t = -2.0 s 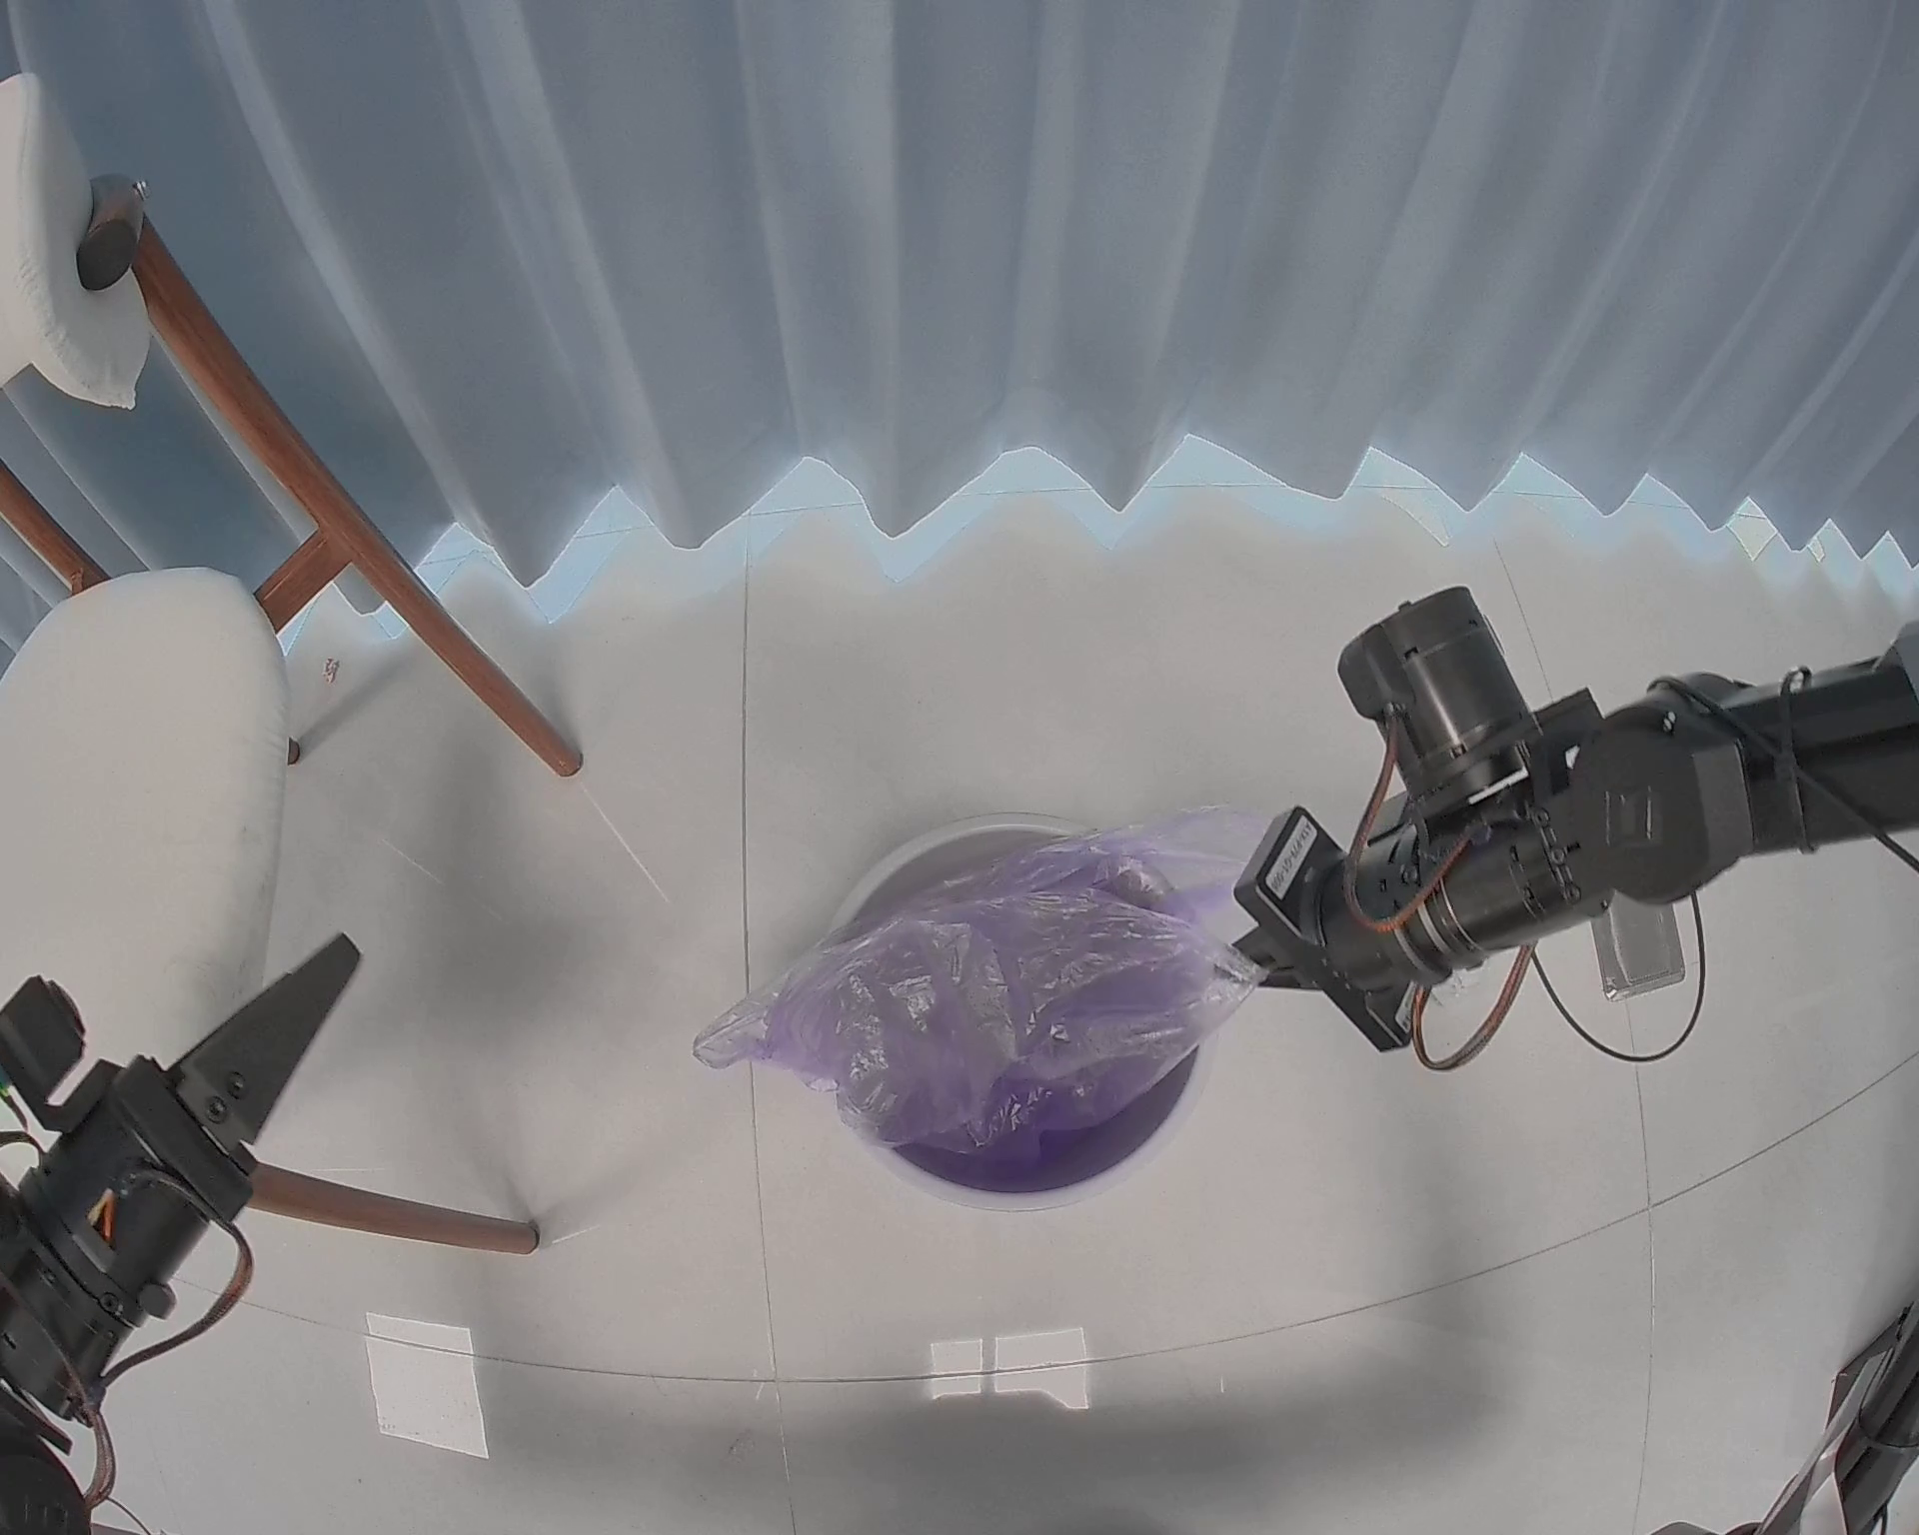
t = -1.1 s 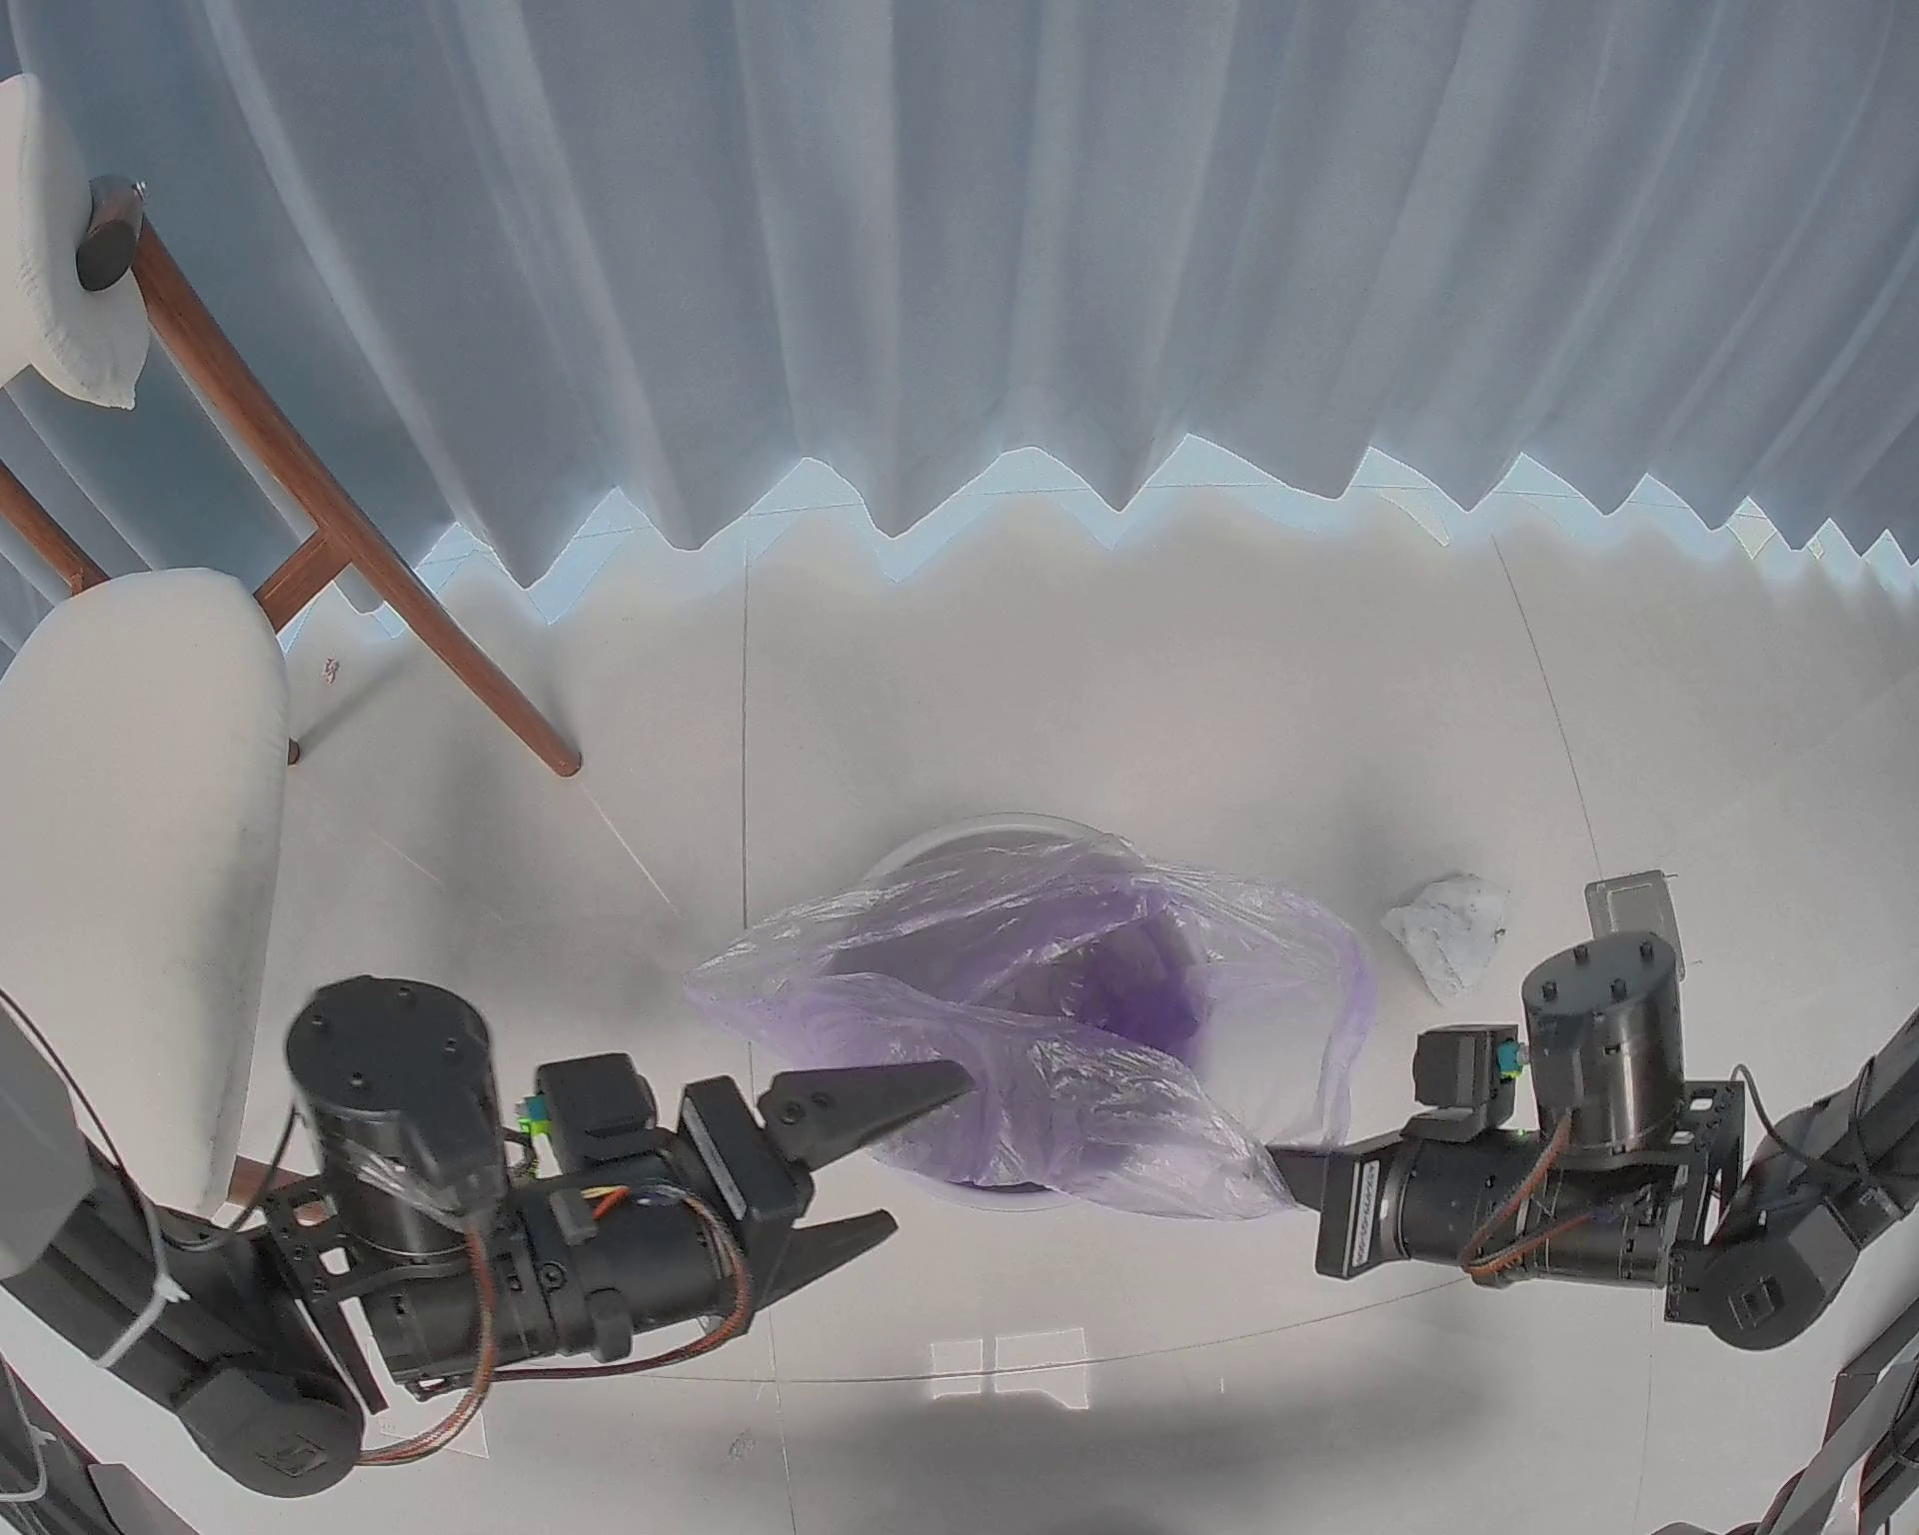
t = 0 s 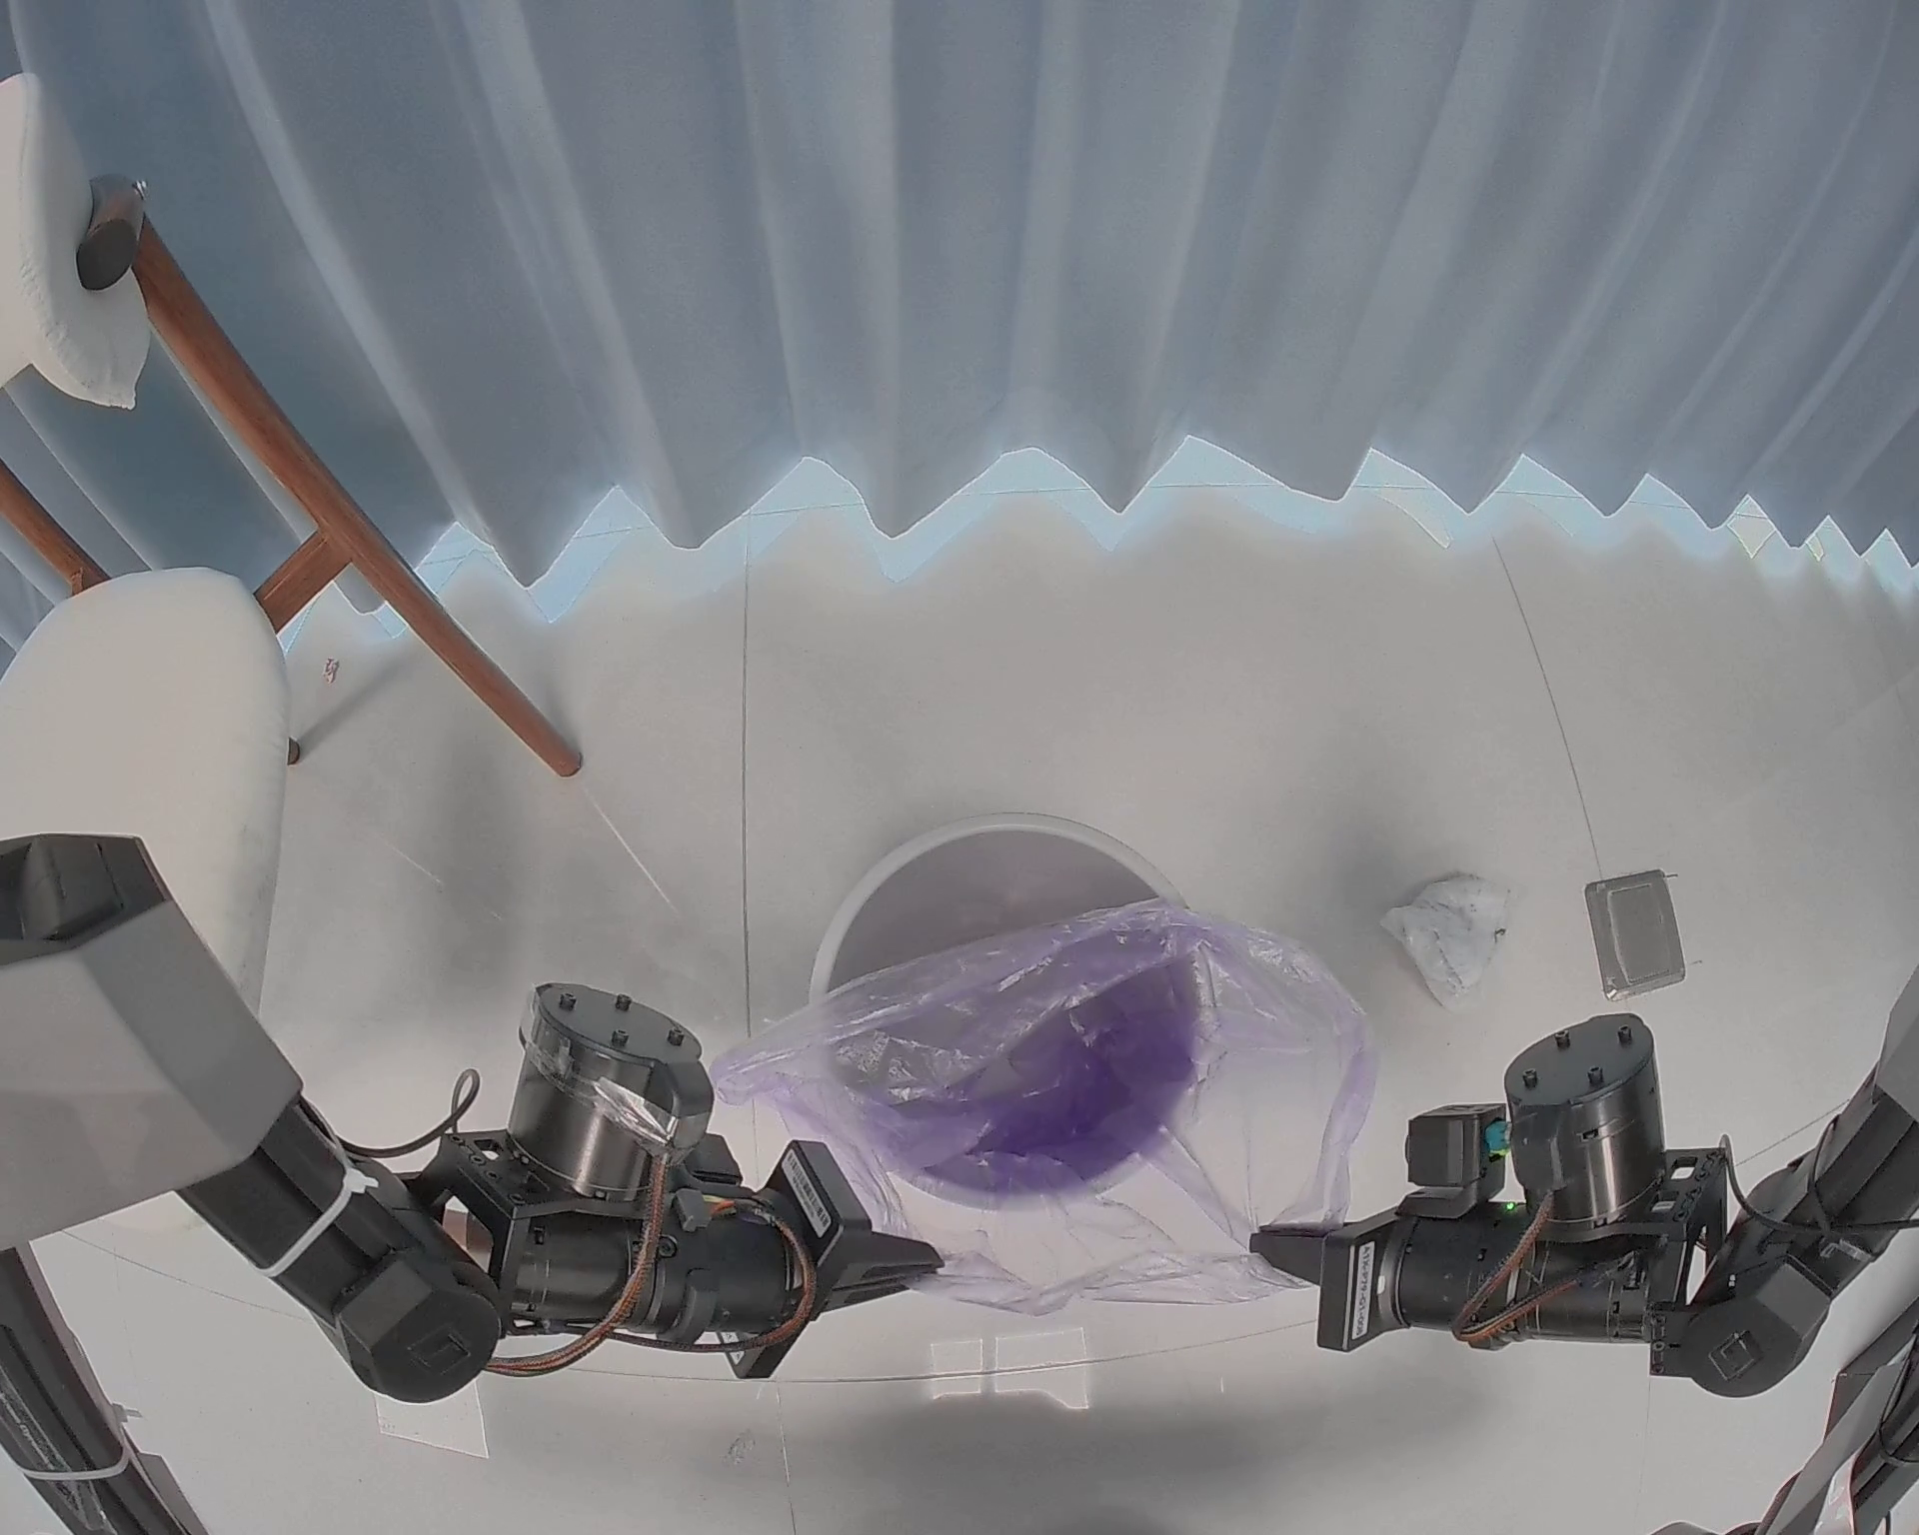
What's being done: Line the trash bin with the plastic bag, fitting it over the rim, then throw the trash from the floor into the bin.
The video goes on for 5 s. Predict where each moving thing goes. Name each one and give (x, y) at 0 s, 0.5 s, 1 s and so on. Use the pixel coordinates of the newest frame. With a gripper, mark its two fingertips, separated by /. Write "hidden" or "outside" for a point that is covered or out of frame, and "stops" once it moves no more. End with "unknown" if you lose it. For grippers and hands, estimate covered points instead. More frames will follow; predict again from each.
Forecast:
purple plastic bag: (1073, 1109) (1068, 1100) (1059, 1058) (1068, 1046) (1055, 1037) (1054, 1041) (1046, 1041) (1021, 1031) (1016, 1029) (1016, 1018) (1016, 1007)
robot's left gripper: (934, 1266)/(938, 1259) (855, 1323)/(862, 1321) (859, 1268)/(866, 1267) (848, 1258)/(905, 1247) (749, 1297)/(908, 1279) (756, 1118)/(911, 1135) (785, 953)/(931, 968) (694, 1101)/(840, 1132) (685, 802)/(832, 818) (789, 876)/(919, 921) (827, 879)/(833, 879)
robot's right gripper: (1263, 1247)/(1271, 1245) (1256, 1228)/(1263, 1227) (1248, 1146)/(1255, 1146) (1222, 1115)/(1269, 1119) (1247, 1171)/(1369, 1180) (1304, 1129)/(1421, 1149) (1330, 1134)/(1446, 1154) (1341, 1152)/(1456, 1170) (1345, 1160)/(1457, 1182) (1346, 1165)/(1456, 1192) (1348, 1181)/(1457, 1206)

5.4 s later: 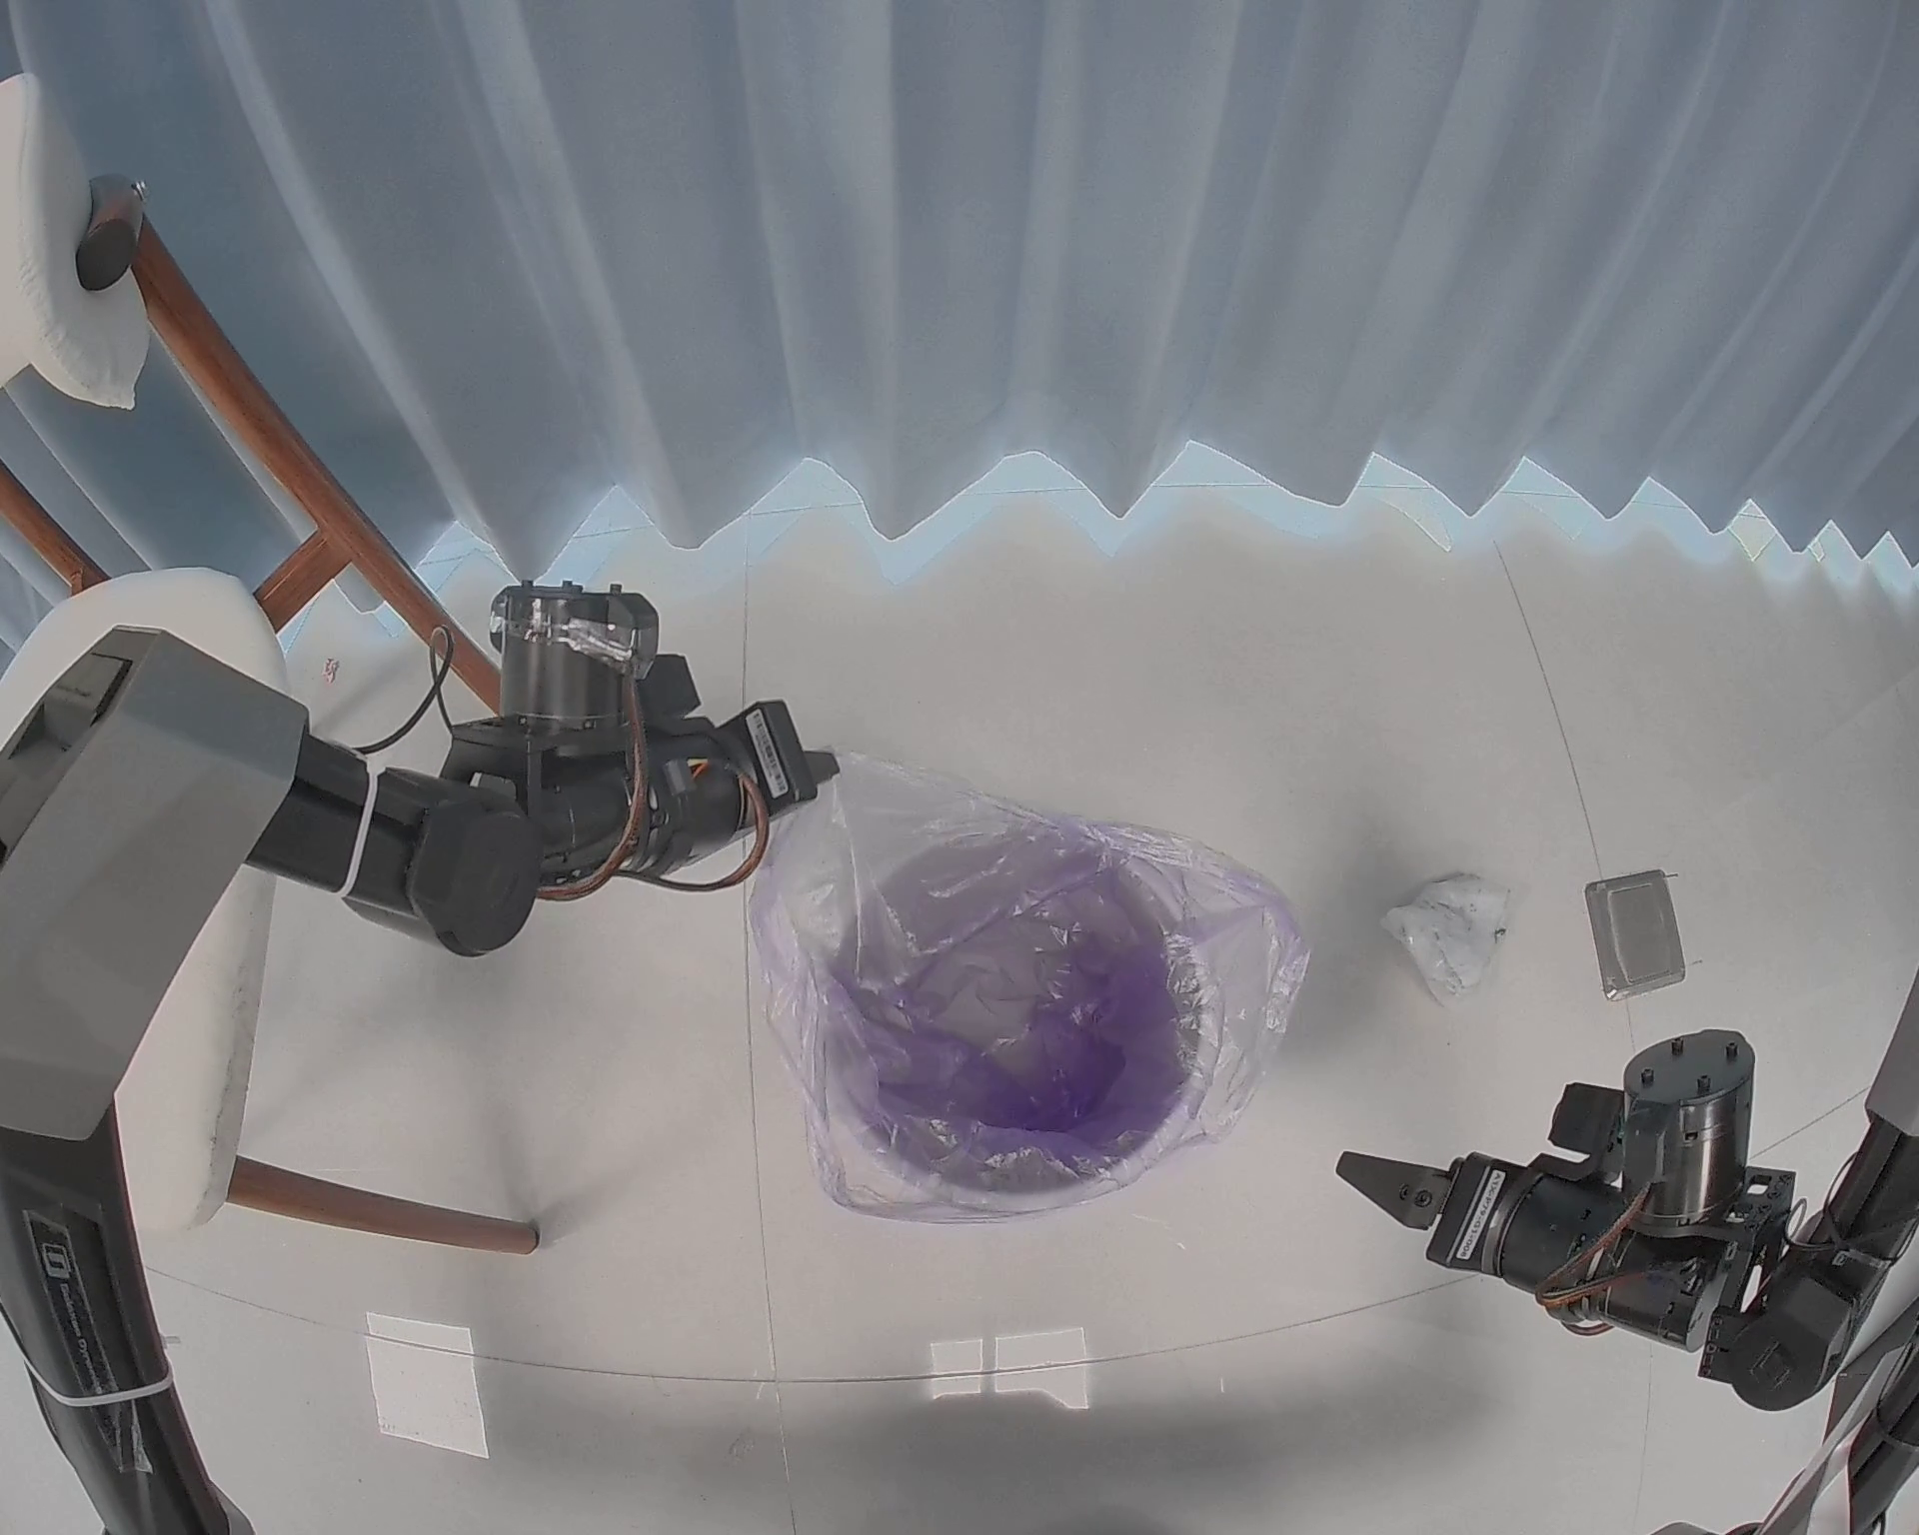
purple plastic bag: (1016, 998) (1016, 1004) (1014, 1009) (1009, 1012) (1007, 1013) (1007, 1013) (1007, 1013) (1007, 1013) (977, 1026) (986, 1016) (989, 1013)
robot's left gripper: (831, 763)/(836, 760) (848, 762)/(853, 758) (800, 860)/(805, 857) (747, 904)/(815, 863) (646, 891)/(744, 805) (818, 1114)/(963, 1056) (801, 1052)/(943, 990) (849, 1029)/(861, 1024) (714, 1149)/(721, 1147) (760, 1110)/(766, 1108) (714, 1133)/(804, 1108)
robot's right gripper: (1350, 1172)/(1457, 1197) (1355, 1180)/(1463, 1205) (1355, 1192)/(1464, 1216) (1354, 1195)/(1463, 1218) (1354, 1190)/(1463, 1215) (1353, 1203)/(1462, 1226) (1339, 1188)/(1447, 1212) (1325, 1209)/(1436, 1229) (1326, 1213)/(1436, 1232) (1337, 1196)/(1448, 1218) (1358, 1166)/(1466, 1199)

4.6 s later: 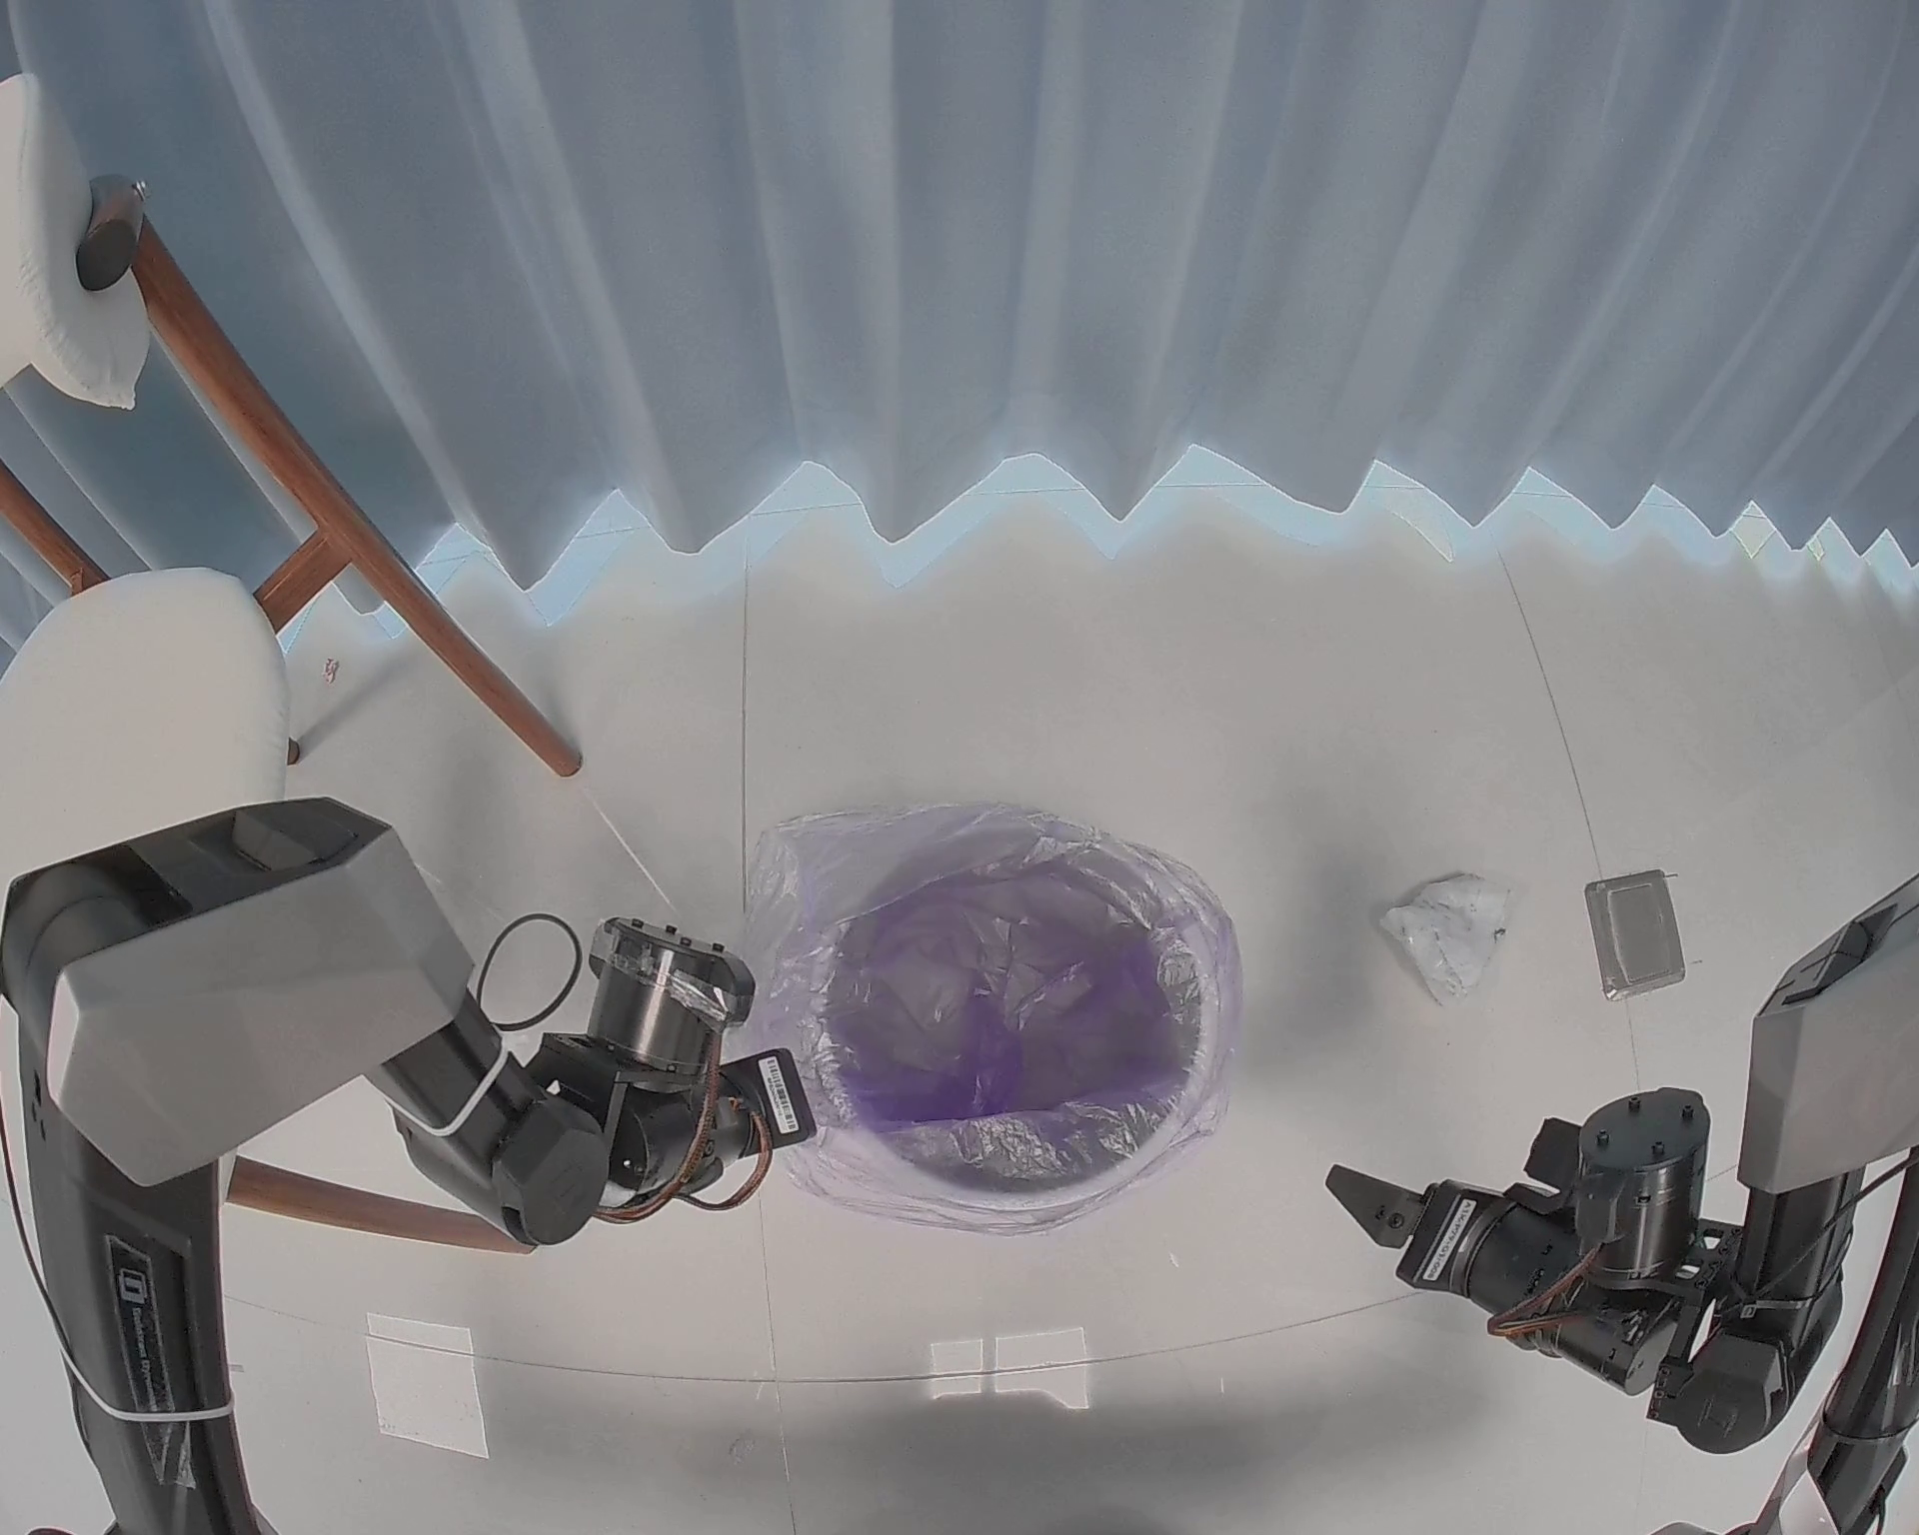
robot's left gripper: (768, 1101)/(774, 1099) (686, 1134)/(811, 1099) (485, 966)/(615, 898) (87, 941)/(171, 855) outside/(57, 899) outside/(64, 907) outside/(64, 901) outside/(66, 904) outside/(66, 905) outside/(67, 858) (349, 1056)/(478, 1089)
robot's right gripper: (1342, 1182)/(1452, 1206) (1363, 1161)/(1469, 1198) (1353, 1140)/(1447, 1193) (1307, 1046)/(1393, 1106) (1271, 991)/(1355, 1045) (1238, 997)/(1329, 1038) (1235, 1008)/(1290, 1031) (1235, 1028)/(1240, 1030) (1222, 1018)/(1227, 1020) (1230, 1024)/(1320, 1083) (1425, 949)/(1492, 1040)

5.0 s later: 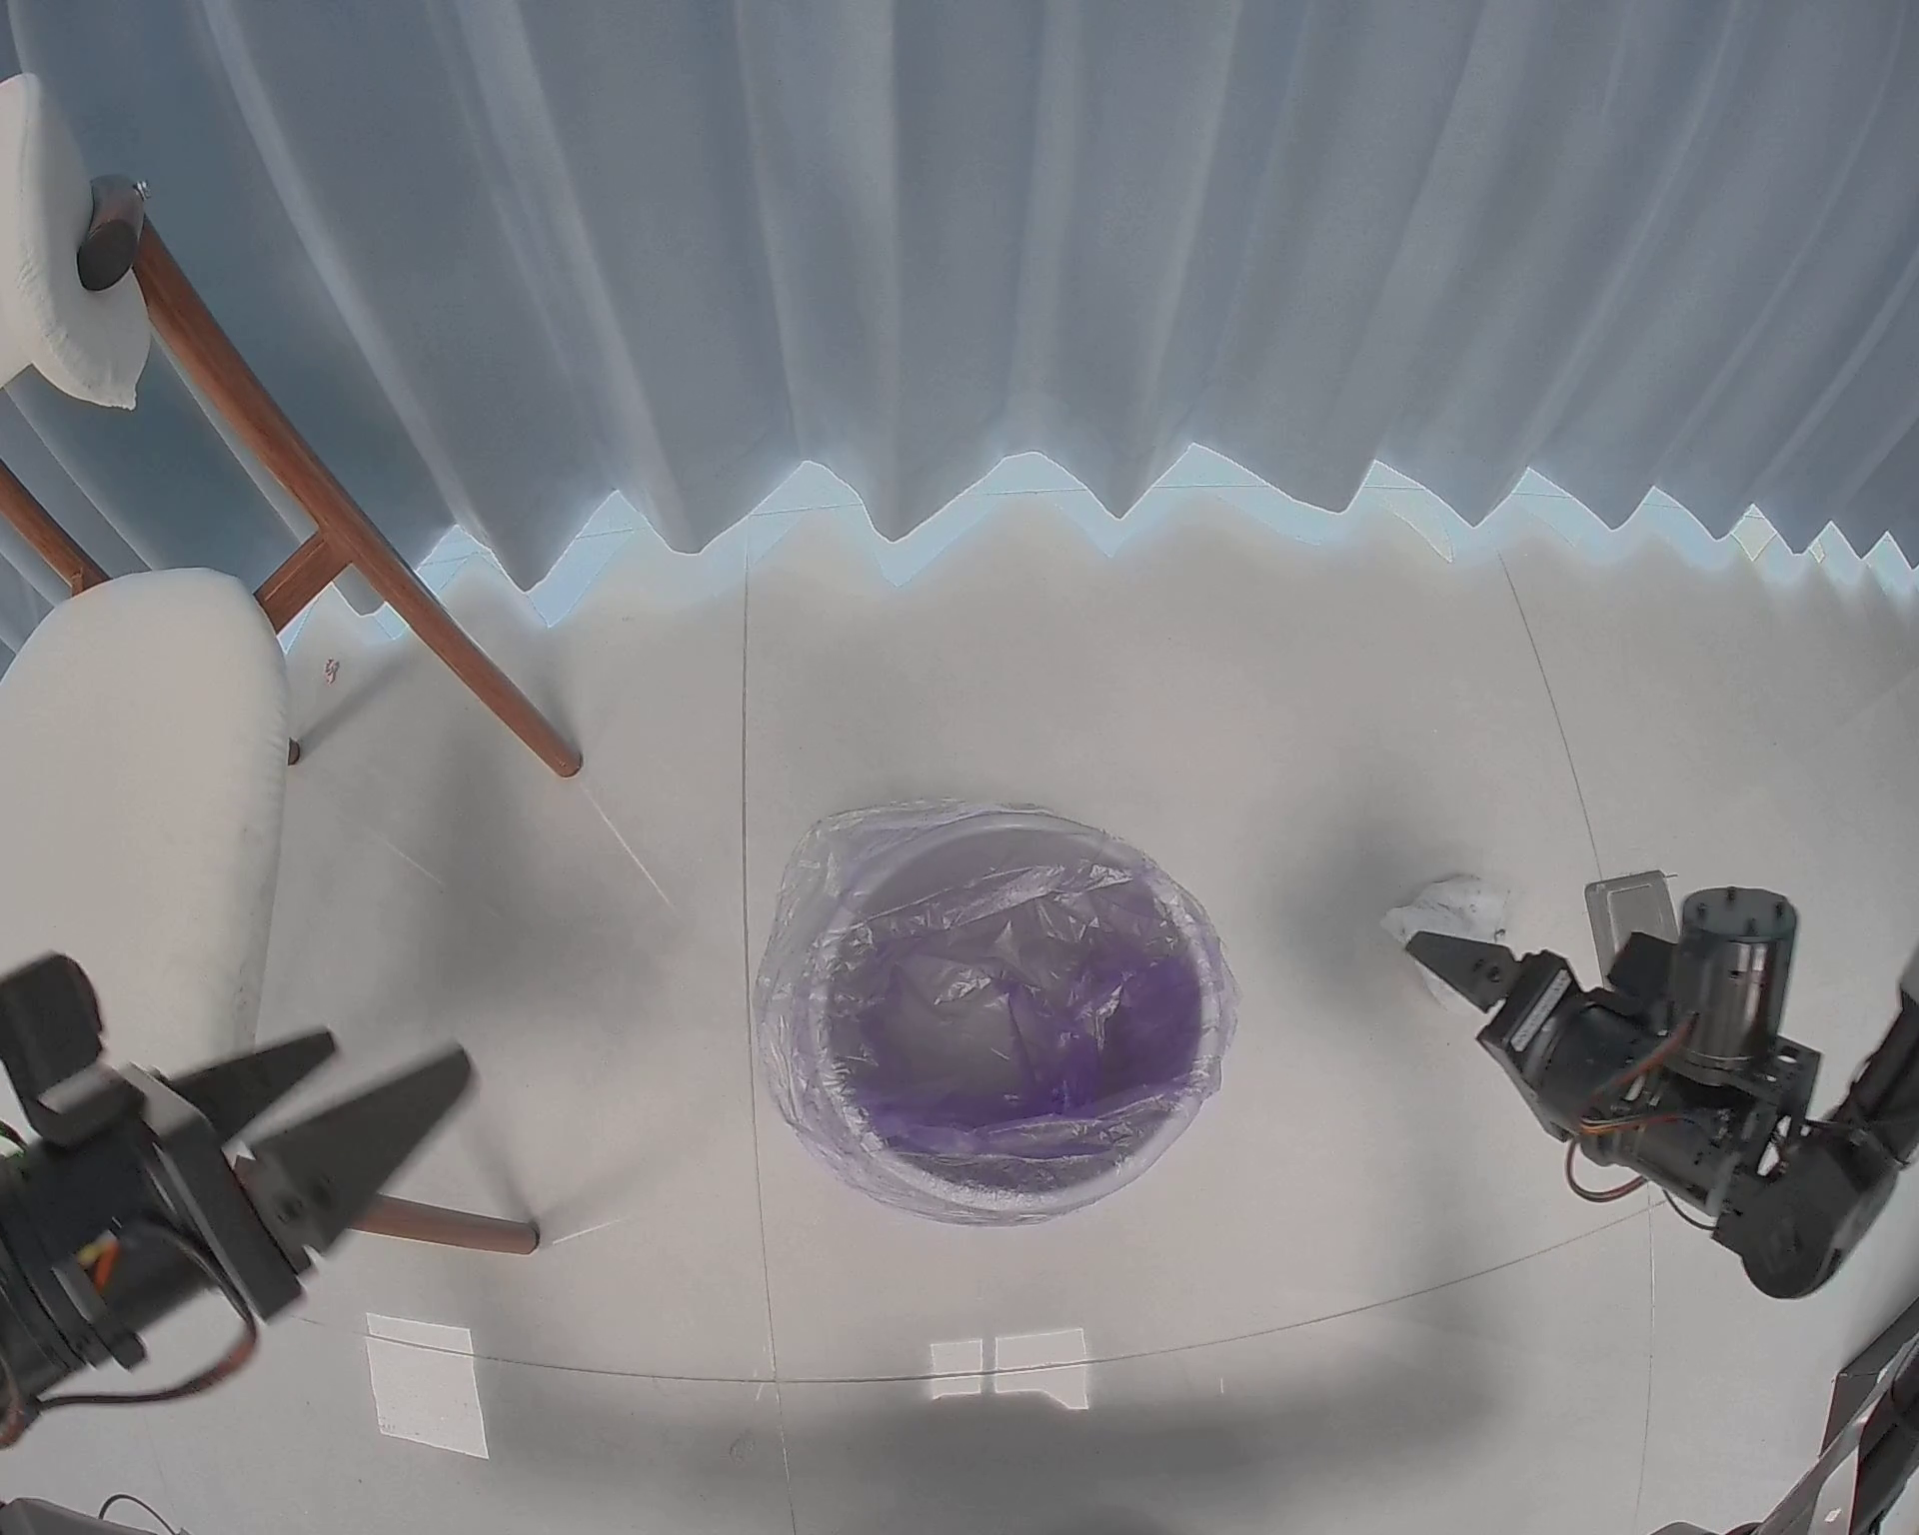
robot's left gripper: (349, 1056)/(478, 1089) (711, 1303)/(872, 1357) (757, 1281)/(891, 1313) (728, 1228)/(850, 1235) (748, 1159)/(865, 1146) (787, 1197)/(793, 1196) (781, 1185)/(795, 1183) (704, 1209)/(831, 1194) (547, 1162)/(679, 1145) (284, 966)/(378, 904) (174, 938)/(262, 870)
robot's right gripper: (1425, 949)/(1492, 1040) (1582, 972)/(1638, 1057) (1601, 948)/(1659, 1031) (1569, 975)/(1636, 1052) (1556, 988)/(1626, 1064) (1549, 996)/(1621, 1071) (1549, 1004)/(1621, 1078) (1559, 998)/(1630, 1076) (1491, 1042)/(1571, 1106) (1320, 1012)/(1414, 1051) (1231, 1042)/(1327, 1074)

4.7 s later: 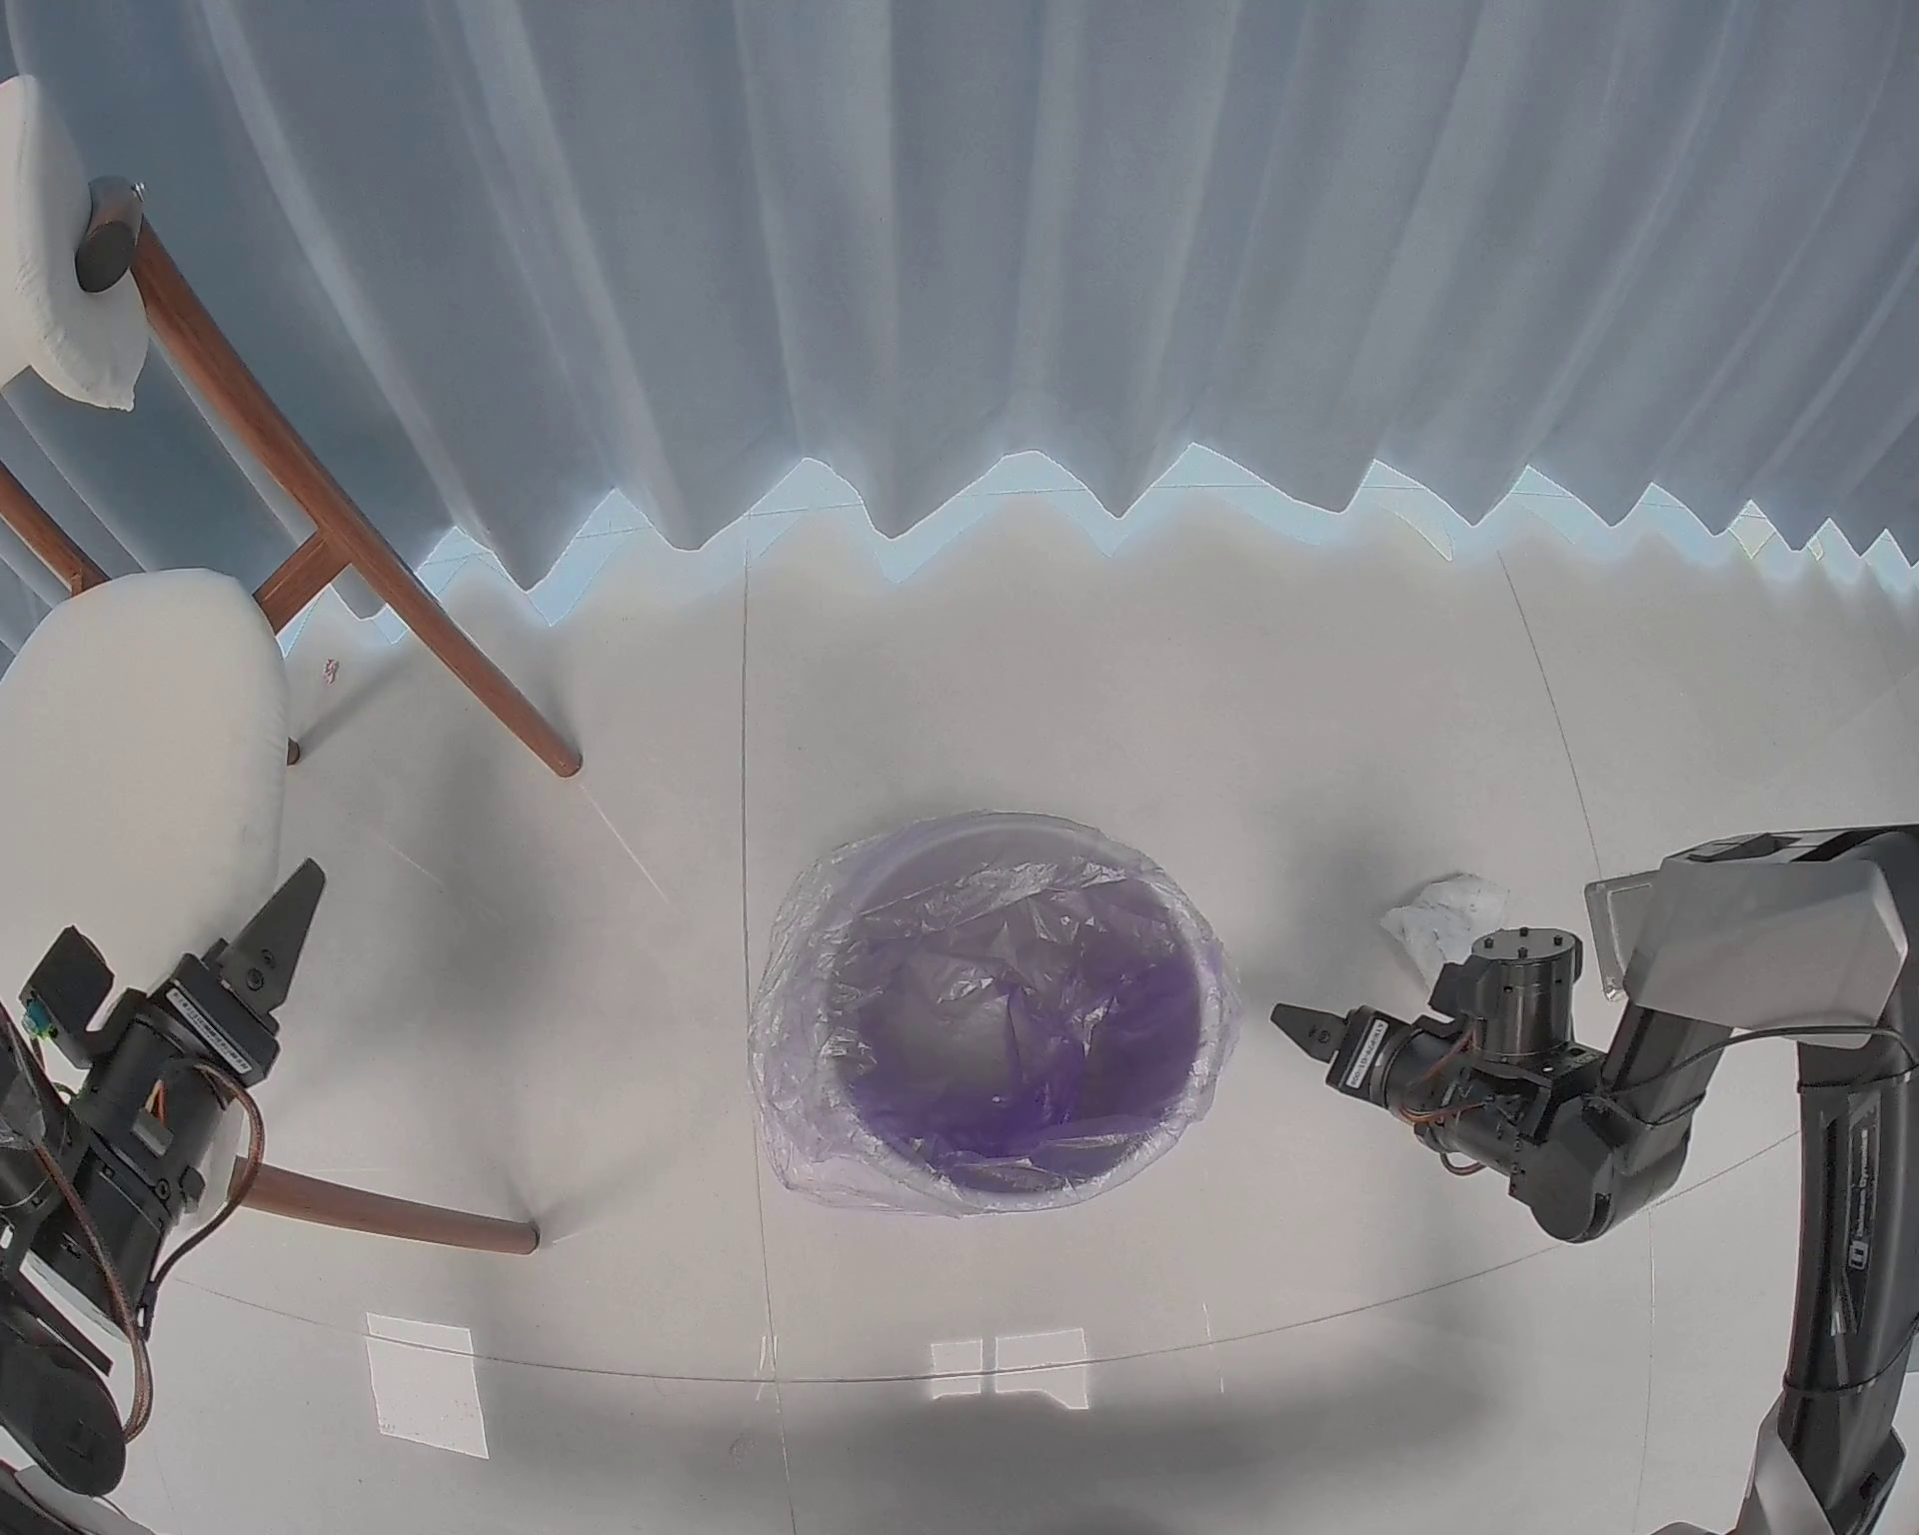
robot's left gripper: (218, 945)/(303, 873) (166, 937)/(253, 869) (158, 937)/(244, 869) (160, 952)/(246, 887) (165, 948)/(255, 890) (211, 932)/(313, 910) (236, 940)/(345, 941) (242, 942)/(349, 946) (241, 940)/(346, 947) (291, 942)/(402, 1011) (292, 943)/(406, 1017)
robot's right gripper: (1281, 1021)/(1376, 1056) (1219, 1020)/(1314, 1053) (1244, 1030)/(1268, 1037) (1268, 1011)/(1274, 1013) (1248, 1034)/(1350, 1070) (1385, 990)/(1483, 1046) (1574, 908)/(1652, 971) (1402, 913)/(1497, 992) (1225, 1027)/(1359, 1095) (1132, 1063)/(1267, 1126) (1110, 1067)/(1200, 1111)

